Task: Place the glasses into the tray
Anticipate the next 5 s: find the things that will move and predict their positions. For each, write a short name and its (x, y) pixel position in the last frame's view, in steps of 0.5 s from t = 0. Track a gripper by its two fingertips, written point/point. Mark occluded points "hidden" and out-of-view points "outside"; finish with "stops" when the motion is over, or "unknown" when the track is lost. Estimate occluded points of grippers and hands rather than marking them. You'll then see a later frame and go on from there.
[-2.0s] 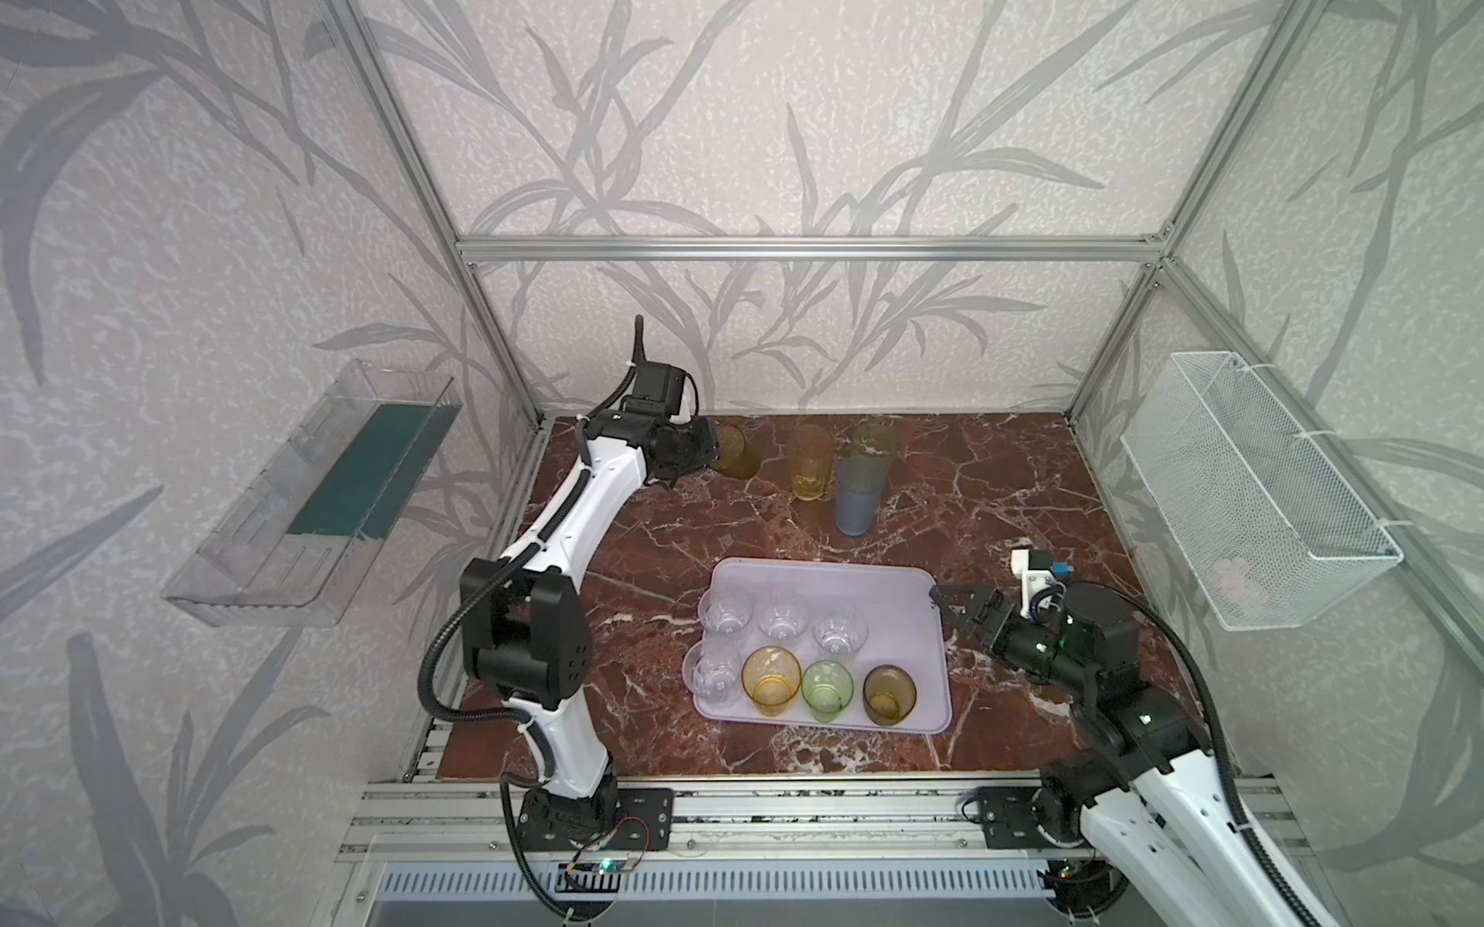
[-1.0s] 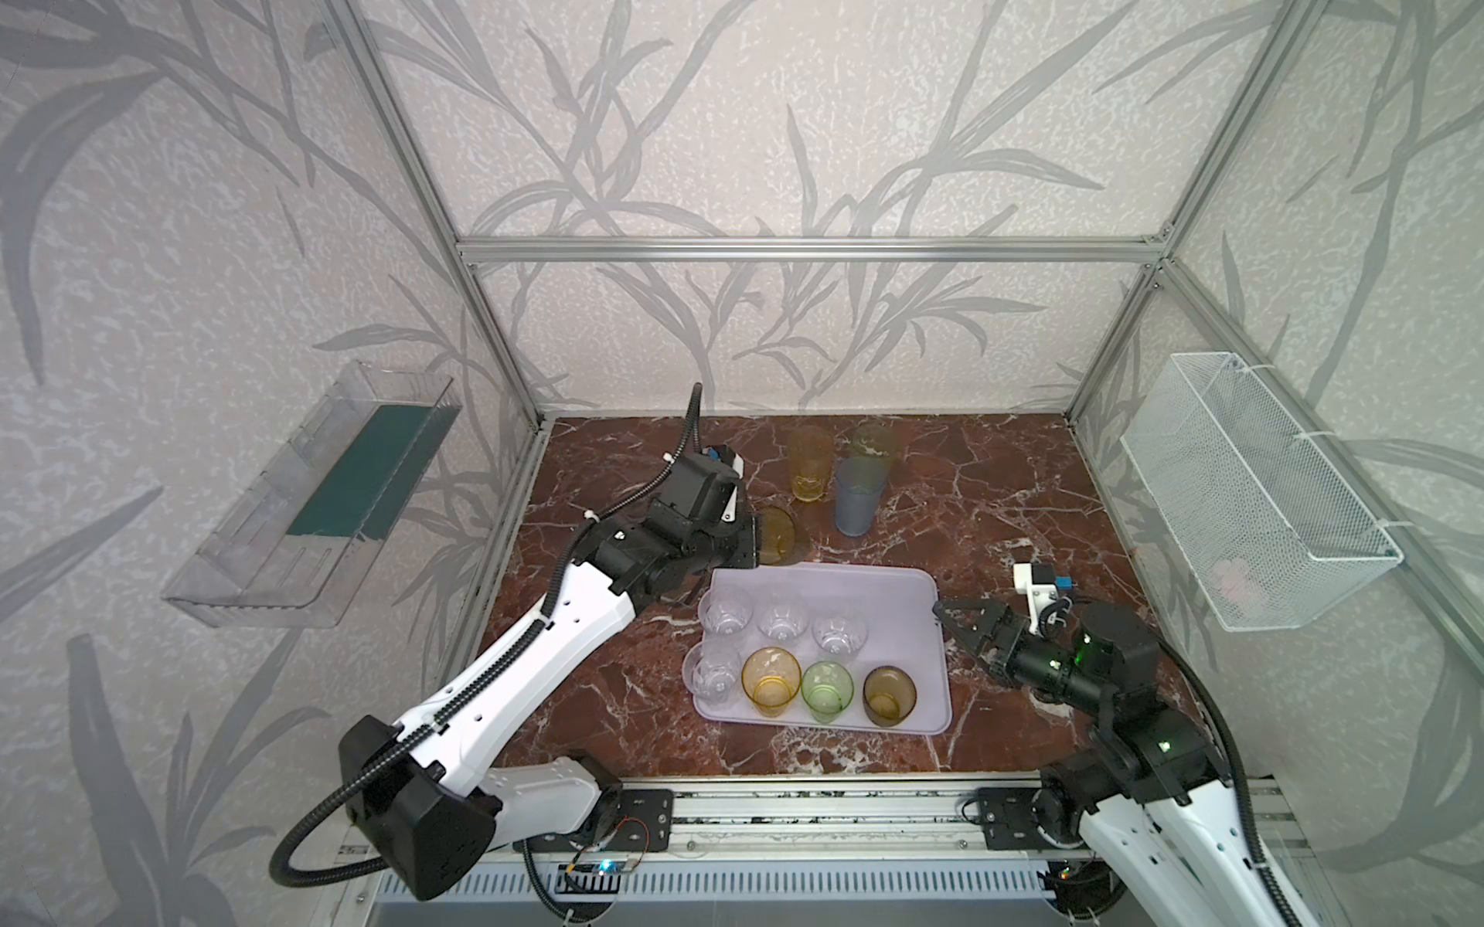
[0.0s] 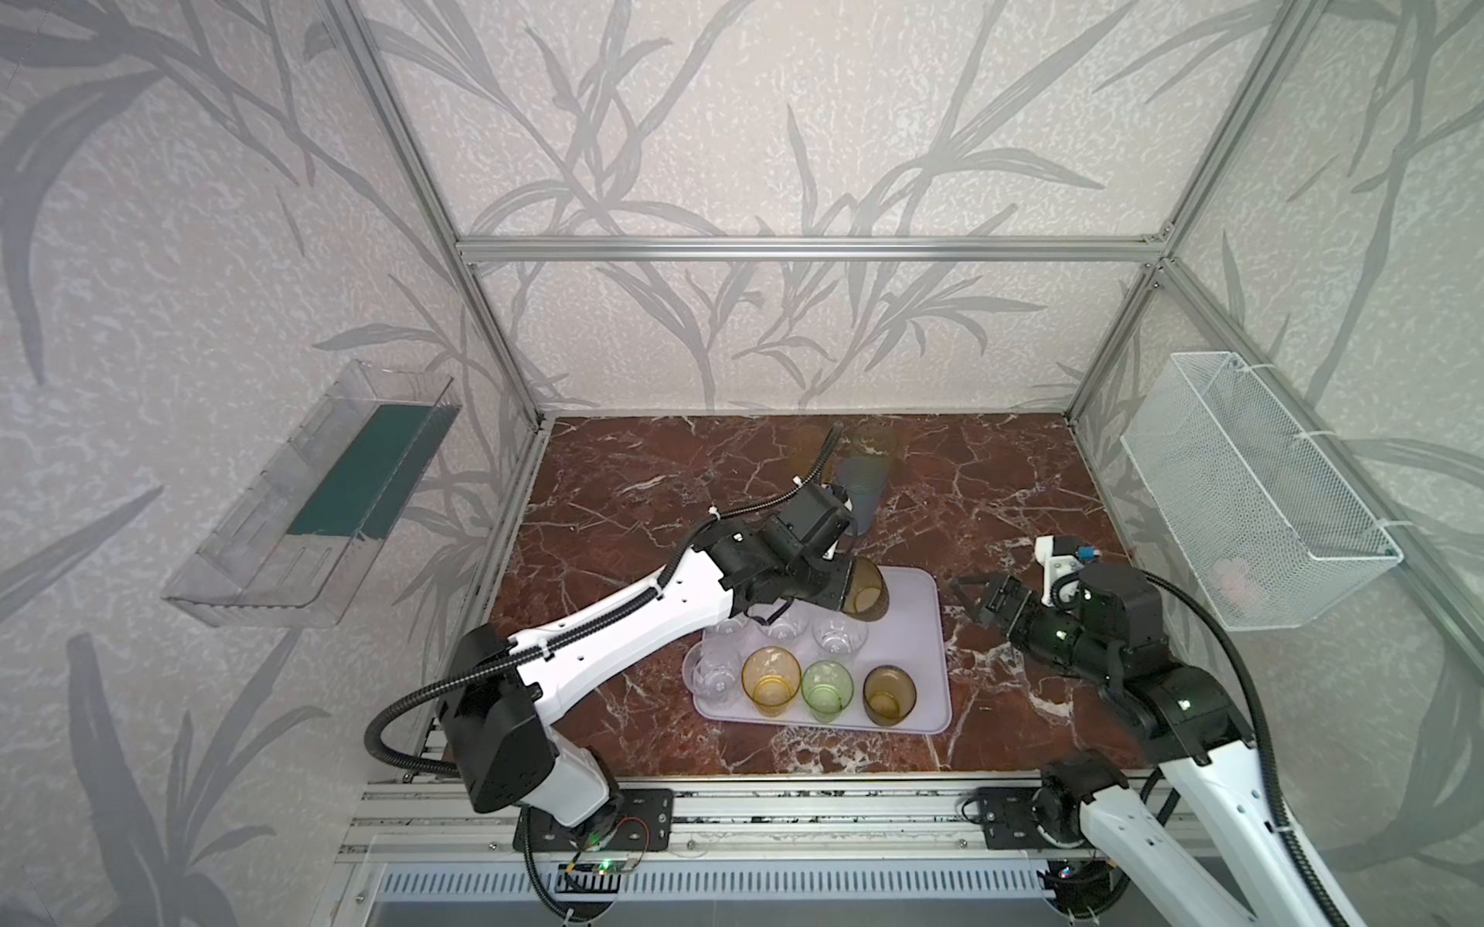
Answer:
short brown glass: (863, 591) (881, 598) (893, 608) (898, 616) (900, 623) stops
robot's left gripper: (838, 580)/(840, 580) (857, 585)/(858, 586) (872, 595)/(874, 596) (874, 605)/(875, 606) (879, 612)/(880, 613) (879, 613)/(881, 614) (875, 614)/(883, 619) (870, 606)/(893, 620) (851, 589)/(906, 623) (843, 572)/(899, 607) (830, 523)/(888, 553)
robot's right gripper: (952, 583)/(992, 610) (971, 589)/(1017, 618) (976, 598)/(1025, 629) (977, 607)/(1024, 638) (976, 610)/(1022, 641) (975, 611)/(1022, 644) (976, 611)/(1022, 643) (975, 613)/(1022, 645) (973, 615)/(1018, 648) (965, 614)/(1006, 646) (958, 612)/(994, 638)

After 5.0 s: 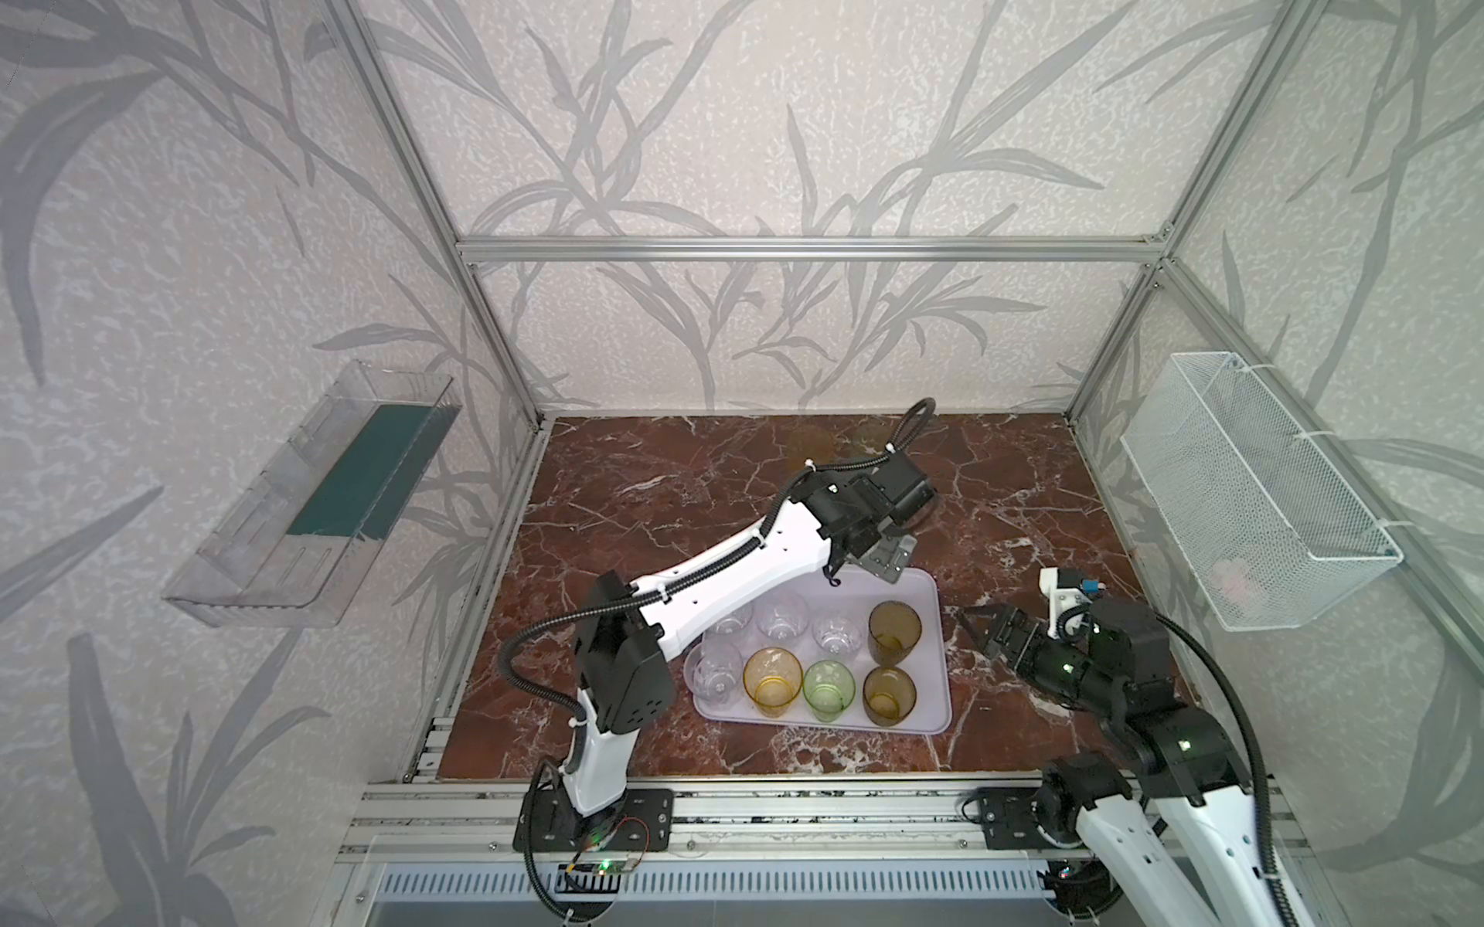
tall amber glass: (809, 463) (809, 463) (809, 463) (809, 463) (809, 466) (805, 475) (801, 469) (790, 471) (763, 479) (740, 499) (743, 516)
robot's left gripper: (830, 523)/(888, 553) (778, 448)/(835, 457) (772, 436)/(800, 436) (770, 442)/(797, 441) (772, 449)/(795, 449) (774, 449)/(782, 449) (776, 449)/(778, 449) (768, 453)/(769, 453) (729, 467)/(731, 467) (697, 493)/(699, 492) (713, 510)/(715, 510)

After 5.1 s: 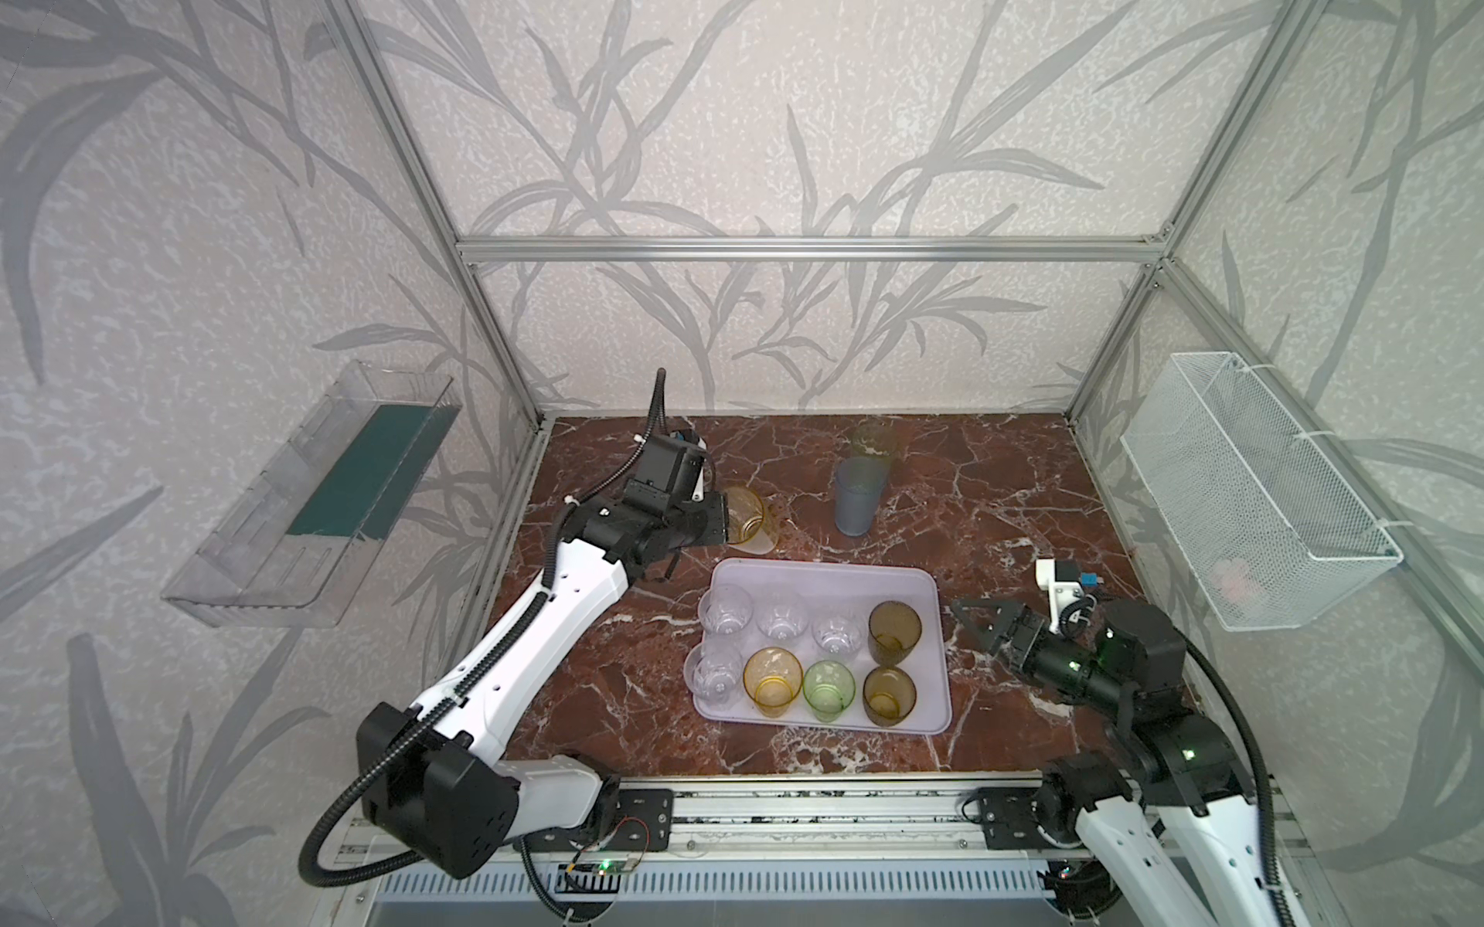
tall amber glass: (744, 519) (743, 536) (742, 545) (742, 553) stops
robot's left gripper: (713, 515)/(715, 515) (713, 529)/(715, 529) (716, 539)/(717, 539) (718, 550)/(720, 550) (706, 548)/(740, 549) (692, 525)/(752, 525) (682, 526)/(743, 523) (696, 540)/(753, 534) (709, 538)/(762, 532) stops
robot's right gripper: (952, 603)/(976, 627) (951, 603)/(975, 627) (952, 606)/(979, 632) (954, 609)/(984, 636) (955, 614)/(986, 641) (955, 614)/(986, 642) (957, 609)/(990, 638) (944, 571)/(979, 602) (885, 516)/(925, 542) (873, 481)/(903, 499) (866, 475)/(889, 487)

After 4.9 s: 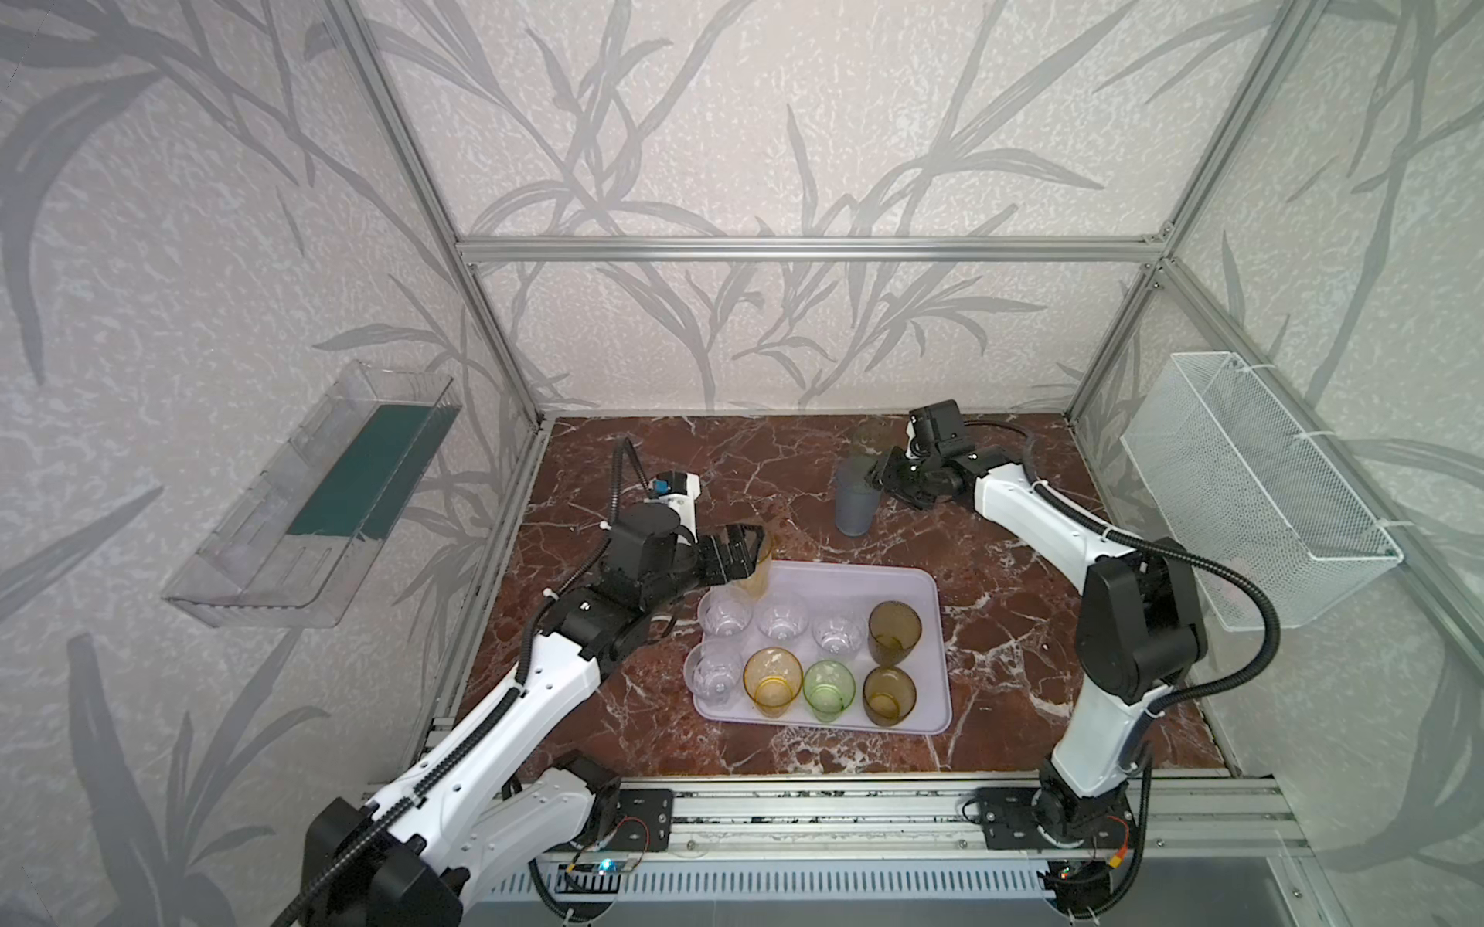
tall frosted blue glass: (858, 491) (851, 496) (855, 506) (871, 518) (863, 530) (837, 551) (827, 565) stops
robot's left gripper: (710, 539)/(762, 532) (709, 540)/(761, 533) (706, 539)/(759, 533) (715, 549)/(766, 543) (712, 569)/(763, 565) (683, 577)/(741, 580) (679, 580)/(738, 583) (678, 580)/(737, 582) (677, 579)/(736, 583) (669, 575)/(730, 579) (672, 559)/(732, 561)
robot's right gripper: (866, 473)/(889, 487) (879, 484)/(884, 487) (884, 501)/(888, 503) (909, 511)/(913, 513) (899, 521)/(903, 521) (863, 541)/(867, 541) (856, 554)/(861, 554) (846, 555)/(850, 555) (816, 553)/(871, 550) (829, 522)/(887, 528) (871, 460)/(924, 475)

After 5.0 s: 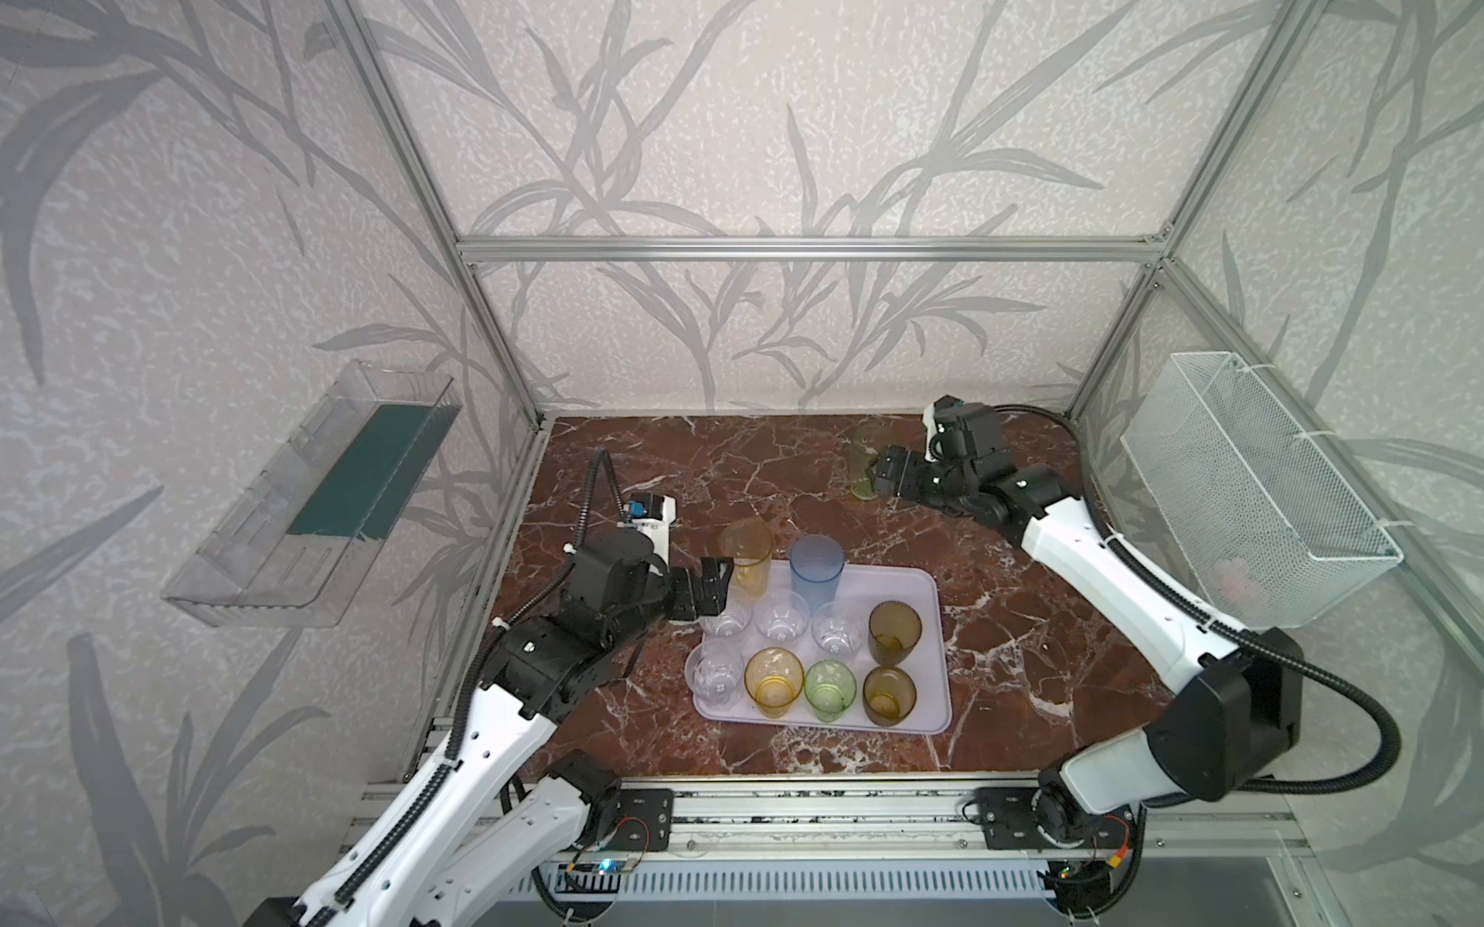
tall green glass: (869, 459) (869, 459) (869, 459) (869, 459) (867, 459) (873, 465) (888, 467) (896, 498) (894, 538) (903, 549) (905, 558)
robot's left gripper: (671, 561)/(732, 563) (680, 541)/(738, 542) (697, 536)/(753, 539) (699, 534)/(756, 537) (695, 533)/(752, 536) (693, 534)/(750, 537) (686, 540)/(743, 543) (687, 548)/(742, 550) (683, 558)/(738, 558) stops
robot's right gripper: (868, 466)/(922, 481) (887, 431)/(927, 441) (887, 434)/(913, 441) (891, 439)/(899, 441) (893, 445)/(897, 446) (898, 458)/(902, 459) (921, 457)/(924, 458) (927, 491)/(931, 491) (924, 531)/(928, 531) (937, 542)/(942, 542) (934, 549)/(938, 549)

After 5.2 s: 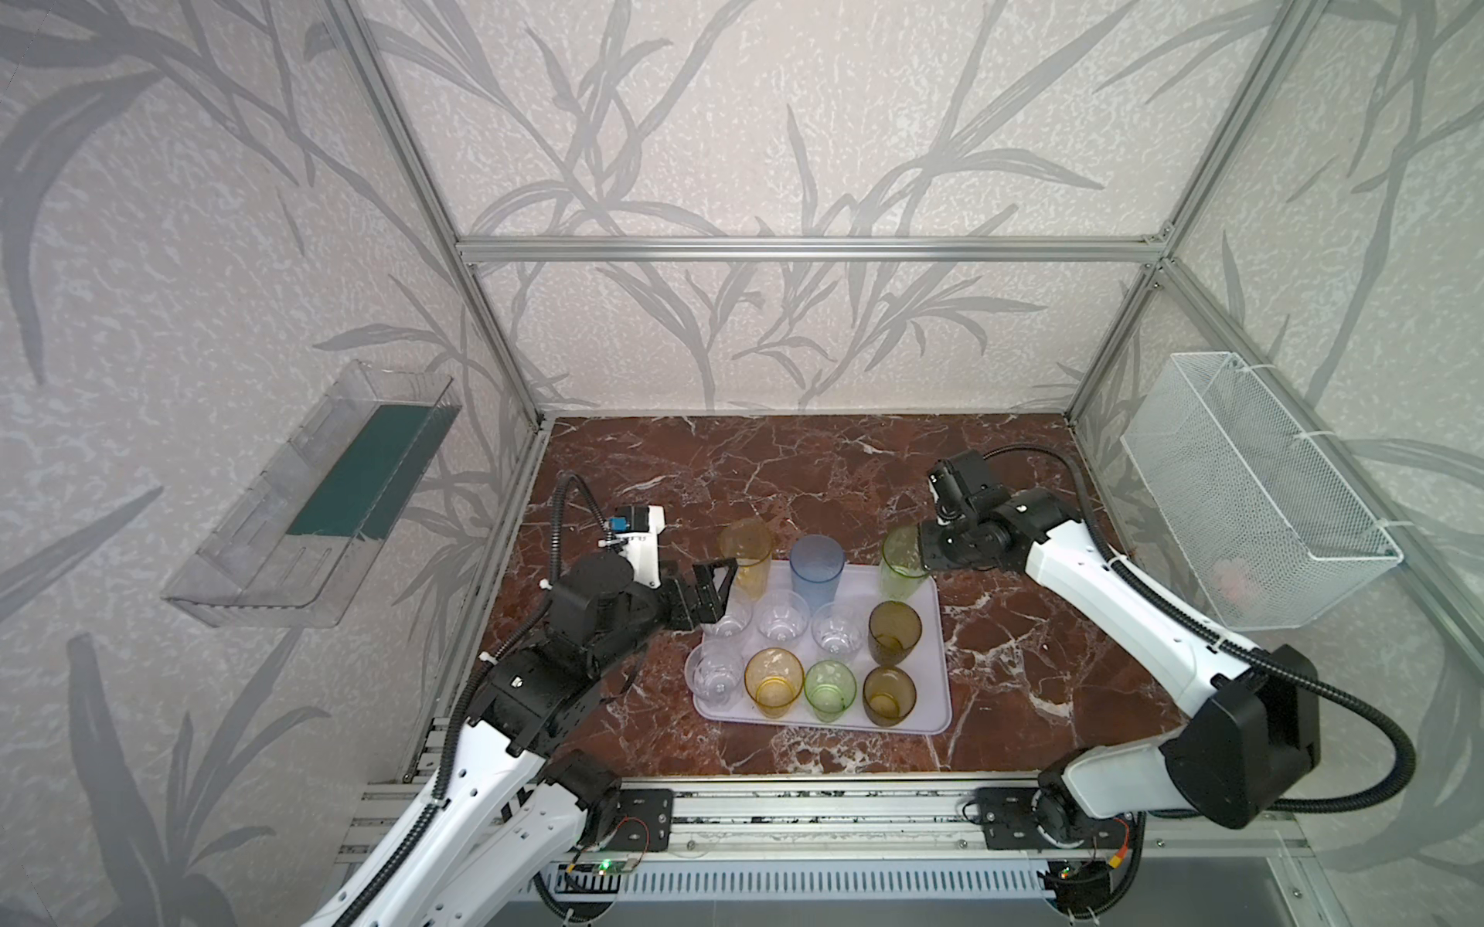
robot's left gripper: (680, 565)/(735, 563) (677, 564)/(732, 562) (676, 565)/(730, 562) (673, 566)/(728, 563) (670, 566)/(726, 562) (633, 554)/(695, 539) (556, 579)/(617, 550) (535, 584)/(594, 554) (559, 566)/(617, 547) (566, 544)/(624, 529) (567, 544)/(625, 530)
robot's right gripper: (933, 549)/(937, 549) (930, 556)/(934, 556) (925, 556)/(930, 555) (910, 557)/(939, 556) (895, 555)/(956, 553) (920, 543)/(983, 544) (972, 538)/(1036, 547) (1012, 553)/(1076, 575) (1007, 547)/(1068, 566) (969, 545)/(1027, 547) (963, 540)/(1022, 540)

